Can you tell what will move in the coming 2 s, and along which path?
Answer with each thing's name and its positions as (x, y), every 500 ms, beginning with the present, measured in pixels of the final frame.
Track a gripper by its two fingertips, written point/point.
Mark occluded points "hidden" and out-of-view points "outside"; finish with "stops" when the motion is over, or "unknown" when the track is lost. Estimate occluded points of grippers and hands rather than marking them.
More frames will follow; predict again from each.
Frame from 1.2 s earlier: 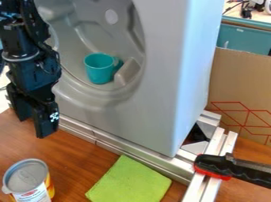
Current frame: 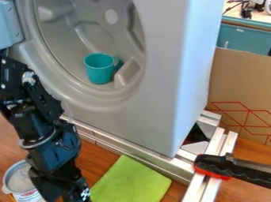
tin can with grey lid: (29, 186) (25, 184) (18, 178) (8, 172) (1, 171)
black robot gripper: (51, 200)/(77, 200) (40, 200)/(64, 200) (32, 194)/(54, 200) (15, 183)/(35, 196) (0, 175)/(18, 188)

